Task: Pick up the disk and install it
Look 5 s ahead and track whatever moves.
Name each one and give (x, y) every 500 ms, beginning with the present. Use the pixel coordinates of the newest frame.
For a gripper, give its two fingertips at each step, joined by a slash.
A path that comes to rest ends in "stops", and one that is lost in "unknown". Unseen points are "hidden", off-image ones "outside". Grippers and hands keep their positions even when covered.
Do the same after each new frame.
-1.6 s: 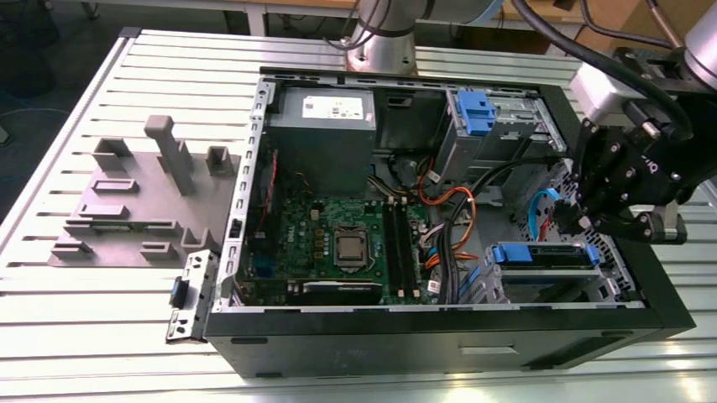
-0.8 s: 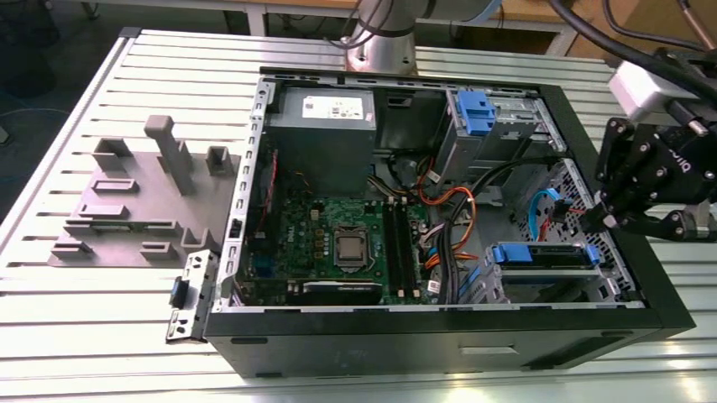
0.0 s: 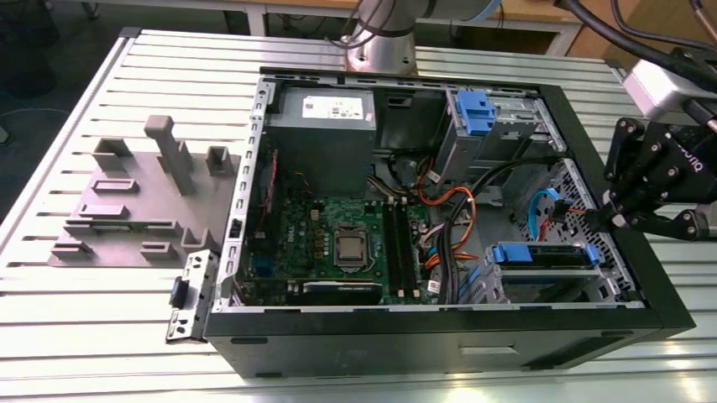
gripper: (599, 226)/(599, 226) (598, 224)/(599, 225) (596, 219)/(596, 219) (598, 217)/(598, 218) (597, 215)/(598, 216) (594, 209)/(595, 210) (593, 208)/(593, 208) (593, 208)/(594, 210) (590, 205)/(597, 216) (590, 201)/(601, 218) (588, 199)/(602, 220)

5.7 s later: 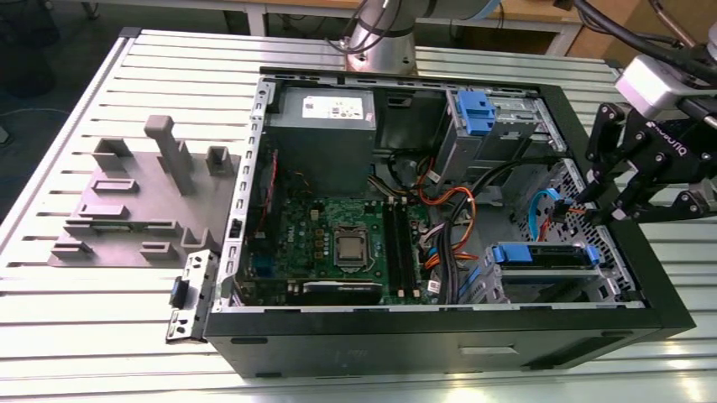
gripper: (585, 201)/(599, 222) (590, 211)/(594, 217) (593, 214)/(597, 219) (587, 214)/(591, 220) (580, 216)/(584, 222) (580, 223)/(584, 228) (579, 223)/(583, 229) (578, 228)/(582, 233) (578, 232)/(582, 238) stops

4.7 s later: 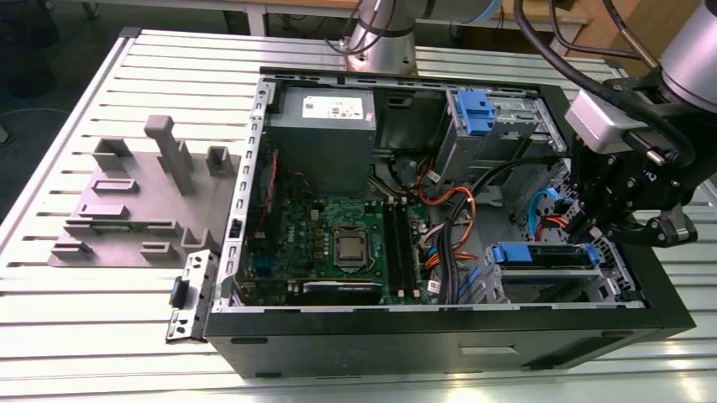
gripper: (576, 233)/(580, 239) (572, 234)/(576, 239) (570, 236)/(573, 241) (569, 238)/(572, 243) stops

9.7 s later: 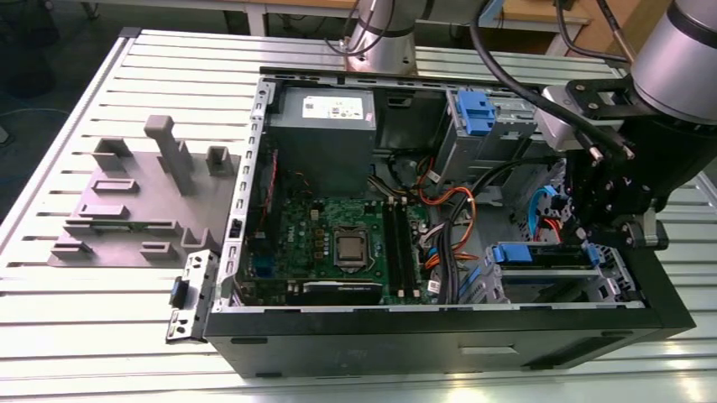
gripper: (571, 239)/(571, 239) (564, 239)/(564, 239) (563, 239)/(564, 239) (562, 235)/(562, 236) (563, 229)/(563, 230) (564, 221)/(564, 222) (564, 216)/(564, 216) (561, 210)/(562, 211) (559, 204)/(559, 205) (557, 200)/(558, 200) (558, 196)/(559, 196)

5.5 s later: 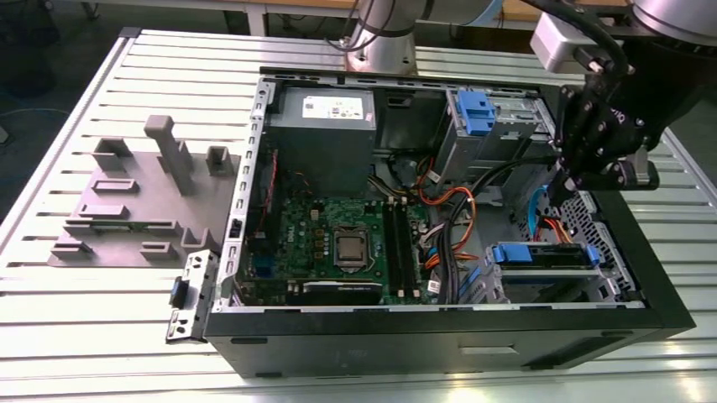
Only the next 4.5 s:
gripper: (558, 195)/(558, 195) (558, 192)/(558, 192) (557, 192)/(557, 192) (556, 192)/(556, 194) (553, 190)/(558, 201) (554, 189)/(559, 199) (554, 188)/(559, 199) (553, 192)/(559, 203) (550, 196)/(555, 207) (547, 200)/(552, 210)

